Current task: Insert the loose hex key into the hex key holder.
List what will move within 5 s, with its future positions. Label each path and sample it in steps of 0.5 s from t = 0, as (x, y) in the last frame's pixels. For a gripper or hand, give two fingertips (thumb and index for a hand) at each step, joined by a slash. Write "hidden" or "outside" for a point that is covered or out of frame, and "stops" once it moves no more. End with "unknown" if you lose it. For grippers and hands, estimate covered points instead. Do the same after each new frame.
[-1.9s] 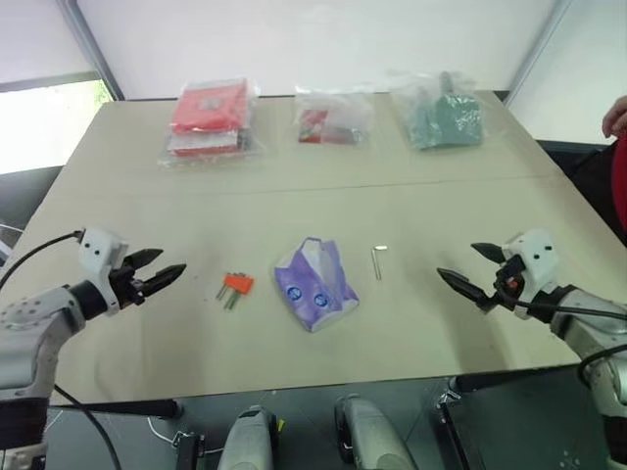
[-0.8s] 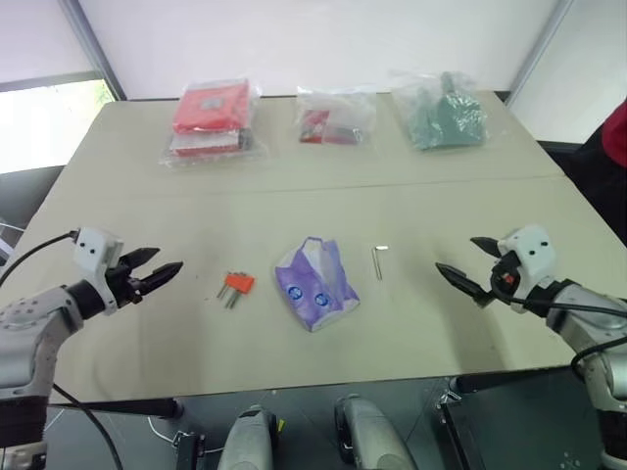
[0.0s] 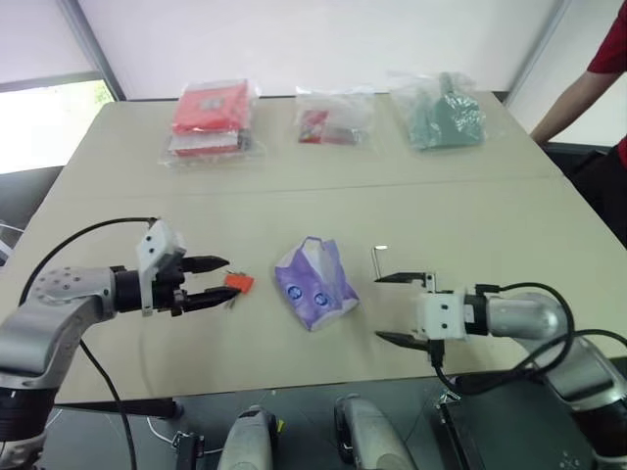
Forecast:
purple plastic packet: (315, 285) (315, 285) (312, 278) (448, 161) (518, 193) (513, 203) (508, 212) stops
left gripper: (230, 262)/(241, 290) (233, 266)/(245, 295) (233, 266)/(245, 295) (239, 267)/(251, 295) (246, 267)/(258, 296) (224, 259)/(236, 286) (202, 251)/(214, 277) (189, 269)/(201, 296) (189, 277)/(202, 303) (191, 275)/(205, 302) (197, 274)/(210, 301)
right gripper: (373, 281)/(374, 332) (337, 281)/(341, 332) (338, 296)/(342, 306) (447, 189)/(441, 196) (515, 201)/(508, 206) (445, 200)/(429, 222) (374, 200)/(350, 239) (298, 243)/(283, 286) (263, 256)/(249, 297) (251, 261)/(236, 301) (257, 273)/(237, 296)
human hand: outside (568, 147)/(551, 146) (592, 131)/(576, 134) outside outside outside outside outside outside outside outside

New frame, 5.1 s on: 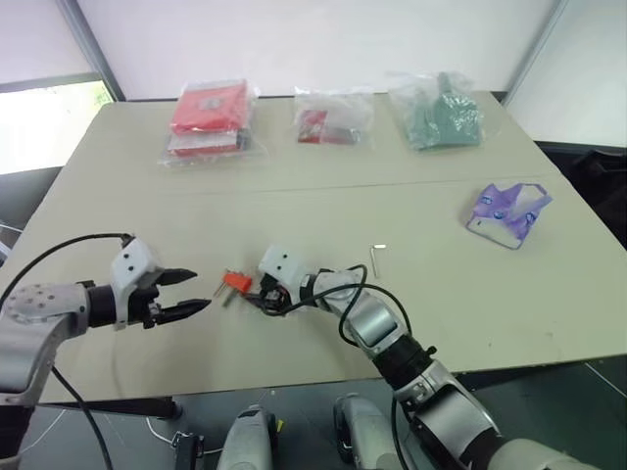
orange hex key holder: (236, 286) (234, 281) (231, 282) (225, 284) (243, 253) (276, 193) (275, 184) (275, 190) (276, 190) (275, 192) (267, 192)
left gripper: (198, 274)/(212, 301) (197, 273)/(211, 300) (199, 272)/(214, 299) (199, 273)/(213, 299) (199, 258)/(214, 283) (227, 182)/(237, 202) (272, 172)/(283, 193) (281, 175)/(289, 188) (282, 177)/(291, 189) (282, 180)/(291, 193) (273, 180)/(282, 192)
right gripper: (260, 276)/(238, 295) (250, 278)/(241, 291) (251, 265)/(239, 295) (238, 271)/(232, 296) (254, 240)/(251, 260) (285, 180)/(289, 203) (284, 172)/(289, 193) (284, 178)/(289, 200) (285, 178)/(290, 200) (284, 162)/(288, 212) (371, 182)/(346, 215)

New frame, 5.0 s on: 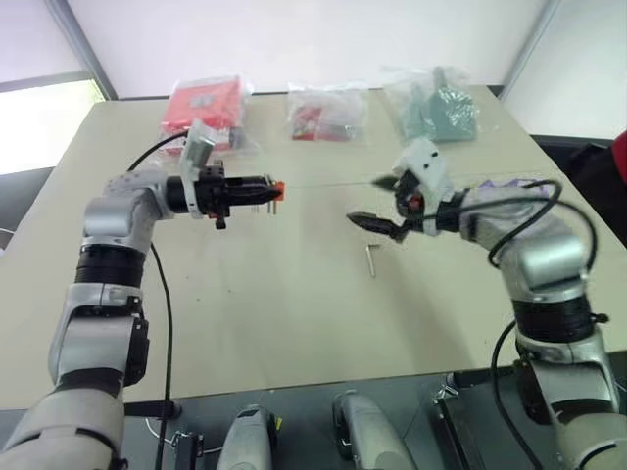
orange hex key holder: (267, 192) (276, 198) (281, 201) (279, 206) (273, 208) (283, 197) (301, 181) (308, 175) stops
silver hex key: (369, 258) (369, 258) (369, 258) (367, 250) (363, 236) (351, 166) (328, 134) (317, 124) stops
left gripper: (273, 180)/(282, 192) (282, 188)/(290, 199) (287, 192)/(296, 202) (286, 197)/(294, 206) (280, 199)/(288, 208) (289, 187)/(298, 196) (307, 171)/(315, 180) (314, 164)/(322, 173) (315, 163)/(324, 171) stops
right gripper: (371, 182)/(346, 215) (362, 224)/(344, 240) (357, 246)/(348, 254) (356, 243)/(349, 247) (359, 228)/(354, 231) (350, 161)/(345, 165) (327, 126)/(323, 131) (316, 115)/(312, 120) stops

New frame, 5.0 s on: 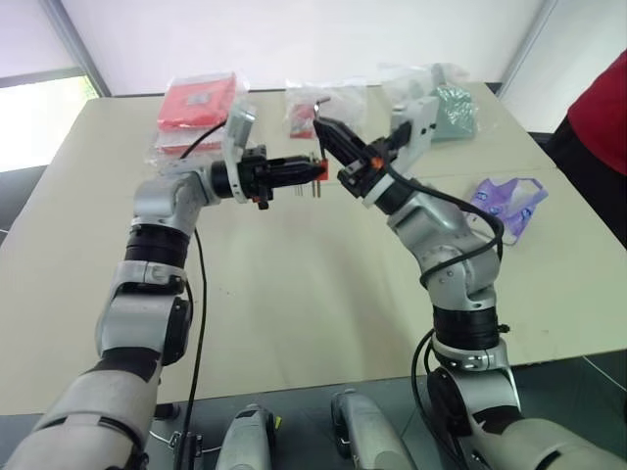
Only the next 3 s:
orange hex key holder: (312, 172) (309, 170) (306, 171) (308, 174) (308, 174) (308, 172) (259, 216)
silver hex key: (319, 126) (321, 124) (325, 129) (323, 131) (322, 132) (322, 162) (272, 215)
left gripper: (317, 161)/(326, 169) (315, 159)/(323, 167) (312, 161)/(320, 169) (314, 163)/(322, 172) (314, 164)/(322, 172) (312, 160)/(320, 170) (264, 206)/(272, 211)
right gripper: (318, 117)/(313, 121) (320, 117)/(315, 121) (325, 122)/(320, 127) (323, 125)/(318, 131) (322, 128)/(316, 134) (335, 127)/(306, 142) (338, 169)/(315, 211)

